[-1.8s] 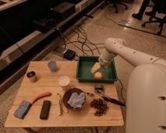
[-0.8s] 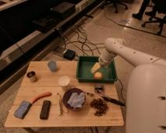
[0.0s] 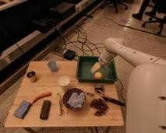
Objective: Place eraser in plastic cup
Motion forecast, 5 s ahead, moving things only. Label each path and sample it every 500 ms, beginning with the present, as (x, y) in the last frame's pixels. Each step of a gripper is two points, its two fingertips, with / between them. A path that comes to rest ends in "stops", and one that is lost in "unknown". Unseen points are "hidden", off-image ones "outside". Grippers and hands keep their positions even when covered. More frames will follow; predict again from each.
robot's right gripper: (92, 71)/(103, 66) (91, 72)/(102, 65) (85, 75)/(95, 65) (82, 72)/(93, 63) (68, 64)/(79, 54) (55, 72)/(66, 61) (42, 83)/(53, 71) (41, 85)/(51, 73) (39, 88)/(49, 75) (34, 96)/(44, 81) (36, 100)/(47, 85)

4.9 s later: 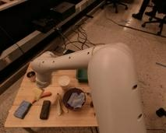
black rectangular eraser: (45, 110) (45, 110) (45, 110) (45, 110) (45, 110) (45, 110) (45, 110) (45, 110) (46, 110) (49, 111) (46, 112)
robot's right gripper: (36, 99)/(47, 84) (36, 104)/(47, 90) (36, 109)/(49, 95) (36, 112)/(49, 98) (36, 114)/(50, 100) (35, 114)/(49, 100) (35, 114)/(49, 100) (35, 115)/(49, 100) (38, 113)/(47, 103) (42, 108)/(44, 106) (41, 106)/(42, 105)

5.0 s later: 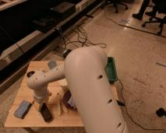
black rectangular eraser: (46, 112) (44, 98) (45, 87) (46, 84) (46, 84) (48, 76) (54, 66) (58, 60) (57, 57) (56, 54) (53, 53)
robot's right gripper: (41, 106)/(42, 105) (38, 93)/(39, 92) (40, 80)/(40, 79) (40, 78)/(40, 77) (40, 78)/(40, 77) (41, 70)/(41, 69) (49, 59)/(49, 58) (55, 54)/(56, 53) (54, 51)/(54, 50) (52, 48)/(52, 47) (49, 48)/(49, 47)

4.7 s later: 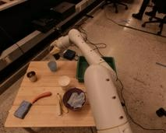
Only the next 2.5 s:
black rectangular eraser: (55, 53) (52, 53) (51, 54) (51, 55) (51, 56) (51, 57)
robot's right gripper: (51, 48)/(51, 47) (48, 48)/(48, 47) (46, 48)/(46, 47) (46, 49)/(46, 48) (46, 50)/(46, 49) (46, 51)/(46, 50)

